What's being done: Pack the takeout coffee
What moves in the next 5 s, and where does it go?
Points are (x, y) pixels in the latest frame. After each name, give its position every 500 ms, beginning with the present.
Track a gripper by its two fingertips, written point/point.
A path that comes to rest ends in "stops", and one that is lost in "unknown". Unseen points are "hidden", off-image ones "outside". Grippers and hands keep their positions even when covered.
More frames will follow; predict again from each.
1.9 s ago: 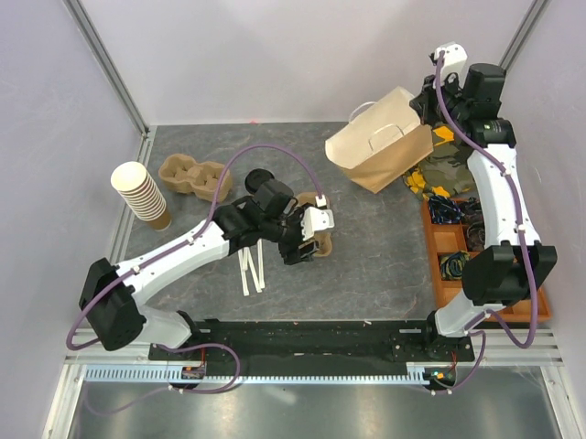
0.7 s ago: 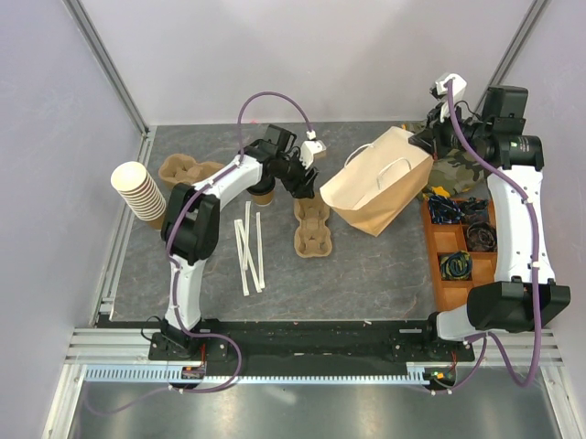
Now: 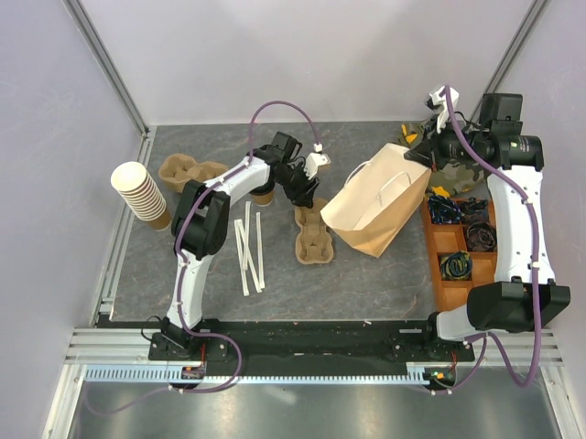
brown paper bag: (377, 200) (377, 203) (368, 217) (358, 232) (348, 246) (348, 244) (349, 240) (349, 236) (334, 226) (333, 227) (331, 222)
cardboard cup carrier: (313, 231) (319, 235) (305, 223) (291, 211) (276, 199) (274, 184) (271, 168) (269, 152) (292, 169) (331, 199) (321, 189)
robot's left gripper: (309, 198)/(313, 207) (313, 204)/(315, 209) (313, 203)/(313, 203) (269, 167)/(269, 167) (258, 169)/(258, 169) (259, 165)/(259, 165) (257, 160)/(257, 160) (241, 124)/(241, 124) (262, 131)/(262, 131) (307, 180)/(307, 180) (301, 174)/(301, 174)
robot's right gripper: (406, 154)/(406, 154) (405, 158)/(405, 158) (398, 167)/(398, 167) (362, 193)/(362, 193) (361, 190)/(364, 182) (364, 184)/(366, 174) (363, 176)/(363, 176) (353, 182)/(353, 182) (350, 178)/(350, 178) stops

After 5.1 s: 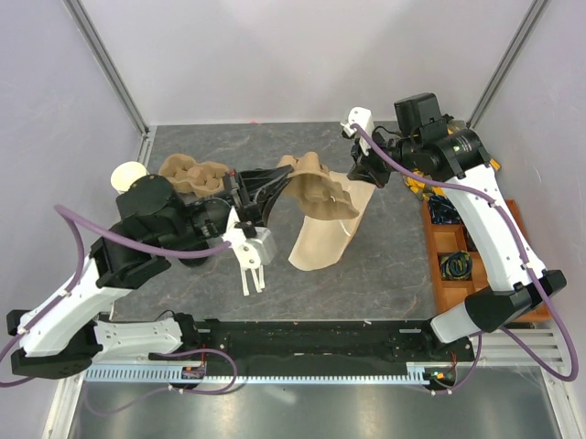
brown paper bag: (331, 221) (328, 223) (326, 224) (325, 224) (326, 224) (327, 224) (327, 225) (328, 229) (326, 232) (323, 234) (321, 235)
cardboard cup carrier: (319, 187) (310, 176) (301, 166) (297, 164) (304, 185) (311, 206) (318, 225) (323, 226) (324, 230) (324, 234) (322, 245)
robot's left gripper: (295, 171)/(295, 171) (286, 161)/(286, 161) (280, 153)/(280, 153) (272, 147)/(272, 147) (272, 149)/(272, 149) (300, 185)/(300, 185) (318, 219)/(318, 219) (322, 225)/(322, 225) (327, 224)/(327, 224) (326, 231)/(326, 231) (320, 233)/(320, 233)
robot's right gripper: (349, 176)/(349, 176) (350, 175)/(350, 175) (350, 176)/(350, 176) (351, 176)/(351, 176) (351, 176)/(351, 176) (348, 176)/(348, 176) (340, 182)/(340, 182) (338, 185)/(338, 185) (340, 182)/(340, 182) (336, 184)/(336, 184) (332, 190)/(332, 190)

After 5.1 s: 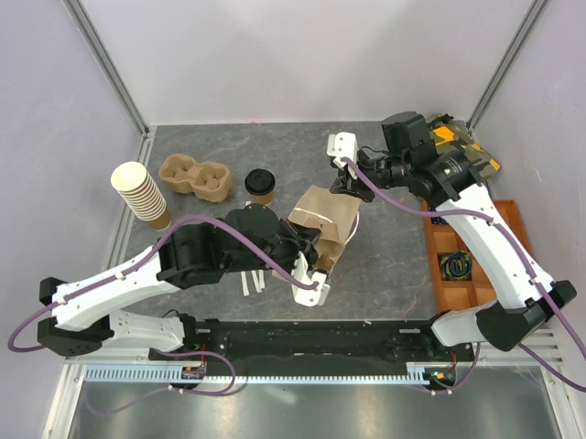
brown paper bag: (320, 235) (324, 241) (323, 241) (321, 236) (318, 231) (323, 234) (330, 239) (326, 238) (327, 234) (329, 230) (333, 234)
cardboard cup carrier: (321, 248) (333, 257) (332, 241) (323, 215) (311, 224) (311, 223) (326, 221) (318, 222) (314, 225) (312, 218) (313, 224)
robot's left gripper: (320, 235)/(320, 235) (335, 251)/(335, 251) (336, 238)/(336, 238) (320, 212)/(320, 212) (294, 216)/(294, 216) (307, 224)/(307, 224) (322, 223)/(322, 223) (310, 225)/(310, 225) (309, 228)/(309, 228) (307, 221)/(307, 221) (310, 227)/(310, 227)
robot's right gripper: (331, 189)/(331, 189) (325, 192)/(325, 192) (327, 190)/(327, 190) (332, 187)/(332, 187) (331, 177)/(331, 177) (330, 172)/(330, 172) (330, 181)/(336, 169) (341, 183)/(353, 157) (338, 180)/(342, 166) (339, 176)/(339, 175) (345, 190)/(353, 160)

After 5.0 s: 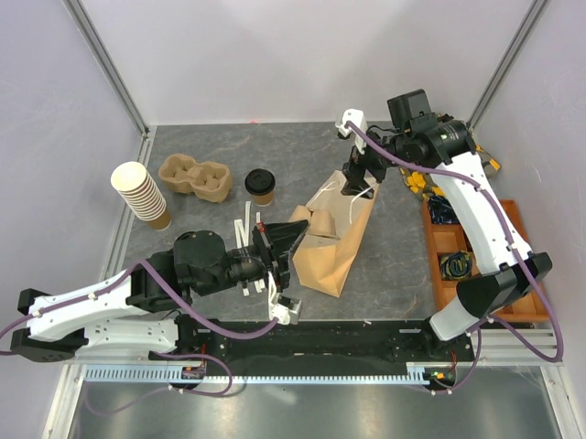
cardboard cup carrier: (313, 223) (316, 230) (316, 230) (315, 229) (316, 228) (320, 227) (324, 221) (317, 231) (318, 235) stops
robot's left gripper: (310, 226)/(310, 226) (312, 234)/(312, 234) (312, 234)/(312, 234) (312, 234)/(312, 234) (311, 231)/(311, 231) (316, 228)/(316, 228) (321, 220)/(321, 220) (314, 235)/(314, 235) (325, 239)/(325, 239) (320, 241)/(320, 241) (312, 239)/(312, 239)
robot's right gripper: (343, 191)/(351, 161) (349, 184)/(353, 161) (345, 185)/(349, 157) (338, 179)/(350, 153) (347, 184)/(352, 169) (348, 181)/(348, 181) (341, 184)/(341, 184) (340, 185)/(340, 185) (332, 185)/(332, 185) (332, 184)/(332, 184) (334, 191)/(334, 191)

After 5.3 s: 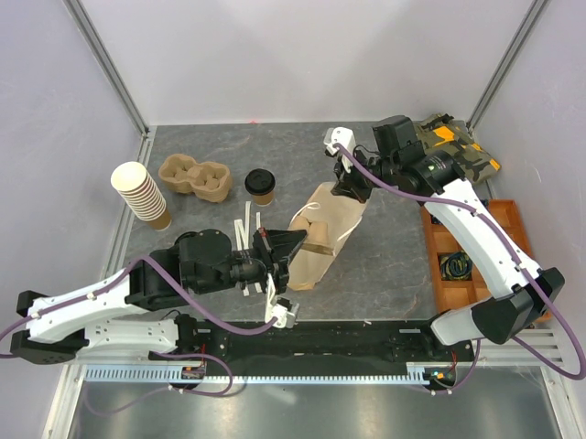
brown paper bag: (324, 235) (321, 236) (318, 237) (316, 243) (313, 249) (308, 256) (305, 251) (304, 247) (307, 241) stops
cardboard cup carrier: (310, 236) (310, 246) (309, 255) (306, 257) (306, 259) (307, 254) (304, 247) (299, 238) (299, 234) (302, 240) (303, 242)
robot's left gripper: (307, 236)/(307, 236) (313, 241)/(313, 241) (311, 249)/(311, 249) (304, 256)/(304, 256) (307, 253)/(307, 253) (311, 249)/(311, 249) (303, 242)/(303, 242) (303, 231)/(303, 231) (288, 228)/(288, 228) (304, 239)/(304, 239) (304, 241)/(304, 241)
robot's right gripper: (333, 191)/(333, 191) (329, 192)/(329, 192) (323, 197)/(323, 197) (321, 197)/(321, 197) (314, 205)/(314, 205) (309, 214)/(309, 214) (314, 208)/(314, 208) (316, 199)/(316, 199) (323, 192)/(323, 192) (314, 199)/(314, 199) (306, 200)/(306, 200)

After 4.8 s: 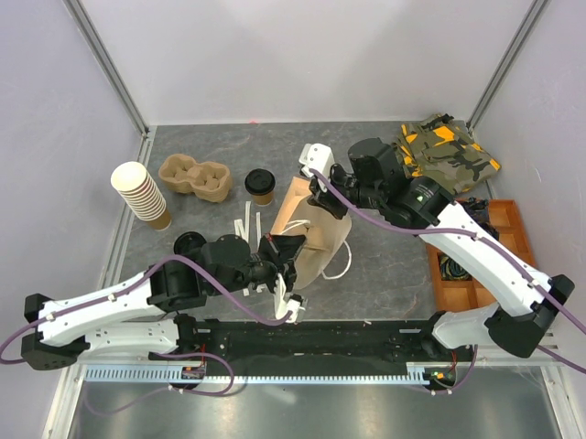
brown paper bag: (308, 236) (304, 238) (299, 246) (297, 256) (293, 262) (289, 262) (287, 265) (289, 269) (301, 260) (317, 256) (331, 254)
cardboard cup carrier: (303, 241) (303, 242) (304, 244) (306, 248) (304, 256) (299, 260) (289, 271) (286, 280) (297, 268) (309, 260) (321, 254)
robot's left gripper: (306, 240)/(306, 240) (305, 243)/(305, 243) (303, 239)/(303, 239) (310, 233)/(310, 233) (305, 244)/(305, 244) (304, 251)/(304, 251) (309, 232)/(305, 253) (311, 216)/(309, 244) (290, 189)/(301, 225) (252, 160)/(279, 187) (262, 169)/(286, 188)
robot's right gripper: (309, 201)/(309, 201) (303, 204)/(303, 204) (297, 213)/(297, 213) (297, 209)/(297, 209) (298, 220)/(298, 220) (297, 222)/(297, 222) (298, 223)/(298, 223) (303, 221)/(303, 221) (320, 214)/(320, 214) (339, 206)/(339, 206) (355, 202)/(355, 202)

